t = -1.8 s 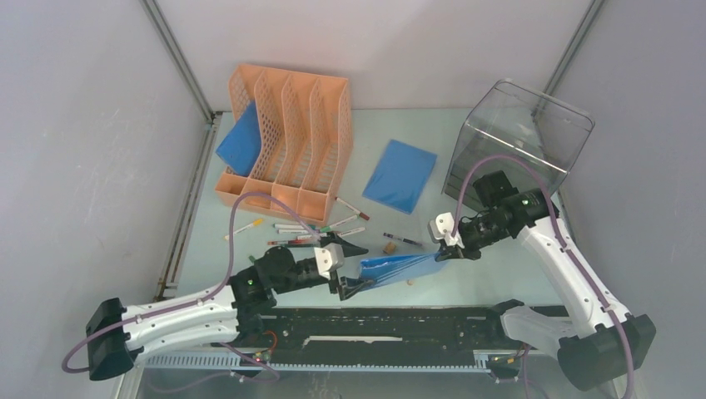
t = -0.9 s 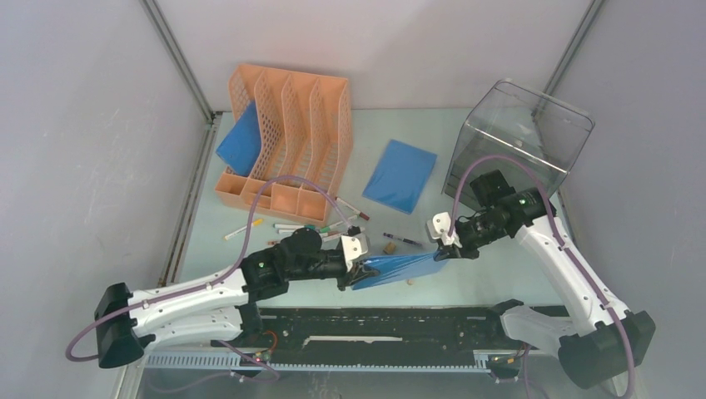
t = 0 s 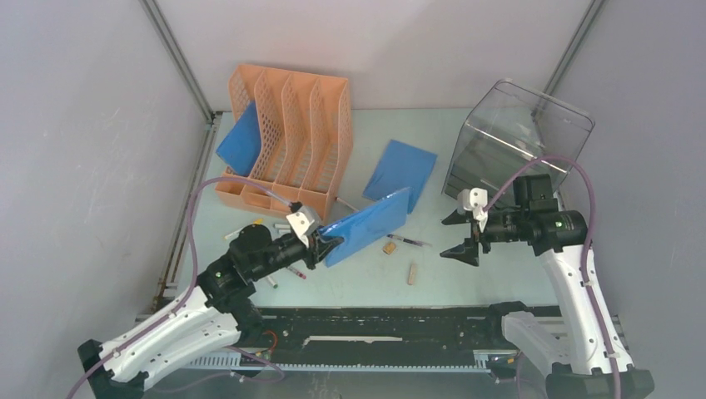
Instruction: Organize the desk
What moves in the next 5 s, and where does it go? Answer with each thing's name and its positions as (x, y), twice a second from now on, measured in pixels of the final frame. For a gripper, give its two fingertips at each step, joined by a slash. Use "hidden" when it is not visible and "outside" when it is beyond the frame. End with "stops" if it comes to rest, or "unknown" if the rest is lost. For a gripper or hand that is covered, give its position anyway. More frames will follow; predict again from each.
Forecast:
blue folder: (366, 227) (302, 164) (260, 144) (260, 135) (268, 131) (268, 134) (270, 140) (270, 140) (270, 142) stops
robot's left gripper: (340, 232)/(343, 236) (284, 180)/(289, 181) (249, 163)/(254, 164) (250, 150)/(255, 151) (260, 142)/(264, 143) (263, 140)/(267, 141) (264, 144)/(269, 145) (264, 143)/(268, 144) (266, 143)/(270, 144) (261, 148)/(271, 149) (240, 142)/(265, 138)

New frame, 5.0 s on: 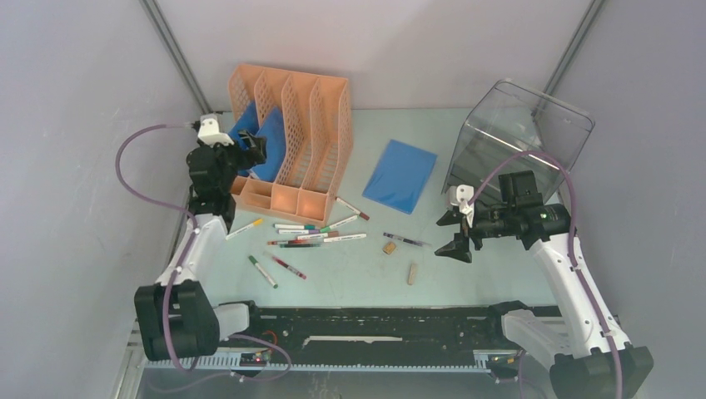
blue folder: (399, 176) (399, 176) (399, 176) (399, 176) (399, 176) (399, 176) (399, 176) (399, 176) (398, 177) (393, 177) (373, 180)
robot's left gripper: (239, 142)/(264, 137) (240, 153)/(264, 145) (258, 184)/(280, 176) (261, 190)/(283, 183) stops
robot's right gripper: (435, 251)/(436, 224) (434, 248)/(437, 223) (425, 239)/(431, 216) (409, 183)/(424, 171) (396, 161)/(415, 156) (412, 171)/(429, 170) (421, 163)/(439, 163) (417, 163)/(437, 165) (417, 162)/(436, 165) (410, 165)/(428, 167) (392, 173)/(408, 173)

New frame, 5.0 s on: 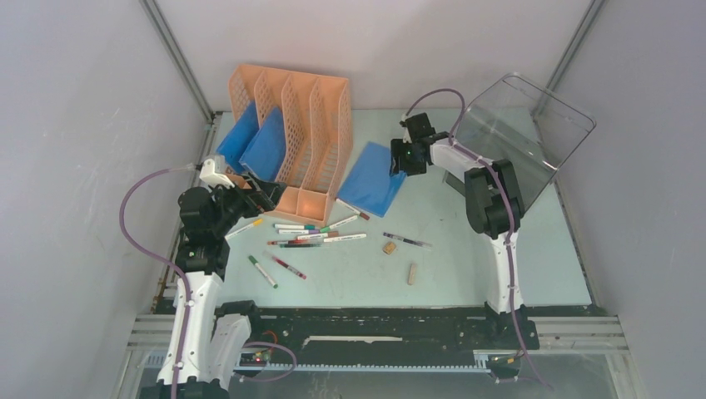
robot's right gripper: (393, 173)/(408, 173) (388, 172)/(403, 173) (385, 167)/(398, 170) (386, 157)/(394, 159) (393, 155)/(406, 159) (390, 157)/(402, 161) (388, 158)/(400, 162) (386, 159)/(396, 163) (381, 157)/(388, 161) (376, 160)/(378, 161) (382, 155)/(382, 155)

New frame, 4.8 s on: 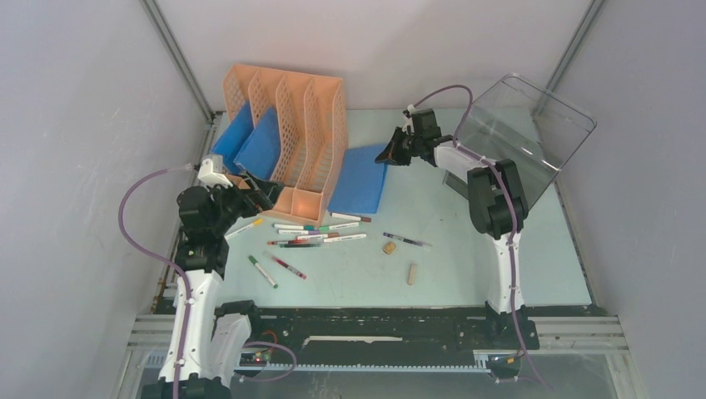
blue folder: (360, 180) (378, 182) (396, 184) (414, 195) (426, 237) (428, 262) (428, 263) (426, 263) (413, 256) (381, 227) (336, 187)
robot's left gripper: (259, 190)/(282, 183) (268, 190)/(288, 187) (278, 183)/(296, 188) (312, 195)/(326, 213) (351, 215)/(361, 252) (392, 224)/(398, 262) (409, 237)/(414, 271) (416, 259)/(417, 262) (408, 255)/(408, 259) (366, 234)/(368, 237) (318, 199)/(321, 201)
robot's right gripper: (378, 160)/(378, 160) (386, 133)/(386, 133) (399, 133)/(399, 133) (422, 179)/(422, 179) (433, 228)/(433, 228) (435, 258)/(435, 258) (435, 261)/(435, 261) (435, 258)/(435, 258) (436, 272)/(431, 249) (435, 267)/(432, 240) (435, 260)/(434, 234)

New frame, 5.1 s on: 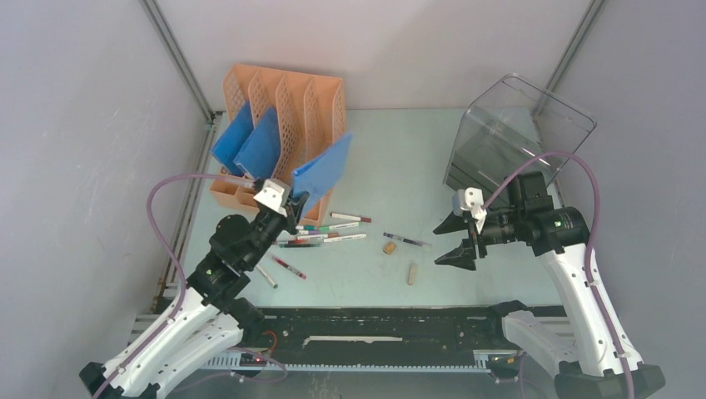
blue folder: (321, 174) (259, 141) (268, 136) (278, 130) (284, 130) (289, 139) (292, 152) (291, 152) (288, 151) (285, 149) (283, 149)
robot's left gripper: (304, 190)/(307, 191) (255, 169)/(259, 169) (263, 158)/(266, 158) (274, 148)/(277, 148) (285, 144)/(287, 144) (283, 143)/(288, 143) (274, 142)/(292, 142) (267, 130)/(291, 126) (275, 142)/(299, 137) (278, 135)/(305, 136) (289, 140)/(296, 142)

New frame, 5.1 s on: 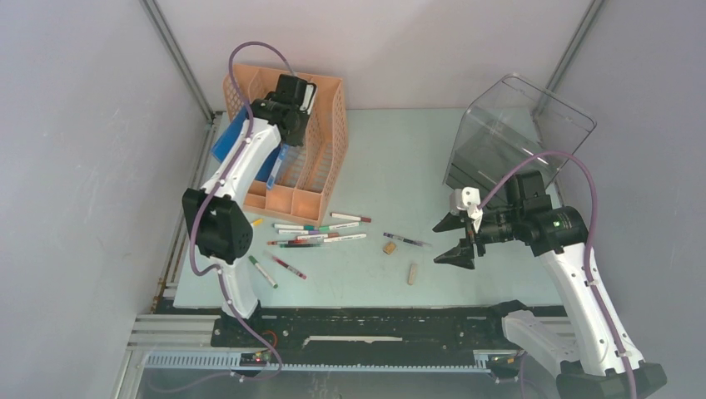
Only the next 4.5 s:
robot's left gripper: (291, 142)/(291, 142) (284, 146)/(284, 146) (284, 137)/(284, 137) (289, 144)/(289, 144) (272, 137)/(290, 138) (244, 138)/(277, 135) (269, 165)/(296, 167) (282, 172)/(306, 173) stops
robot's right gripper: (434, 259)/(433, 231) (434, 259)/(433, 231) (434, 258)/(433, 231) (435, 258)/(433, 231) (435, 258)/(433, 230) (437, 254)/(437, 227) (441, 246)/(445, 220) (445, 231)/(454, 208) (449, 209)/(464, 187) (465, 197)/(482, 180)

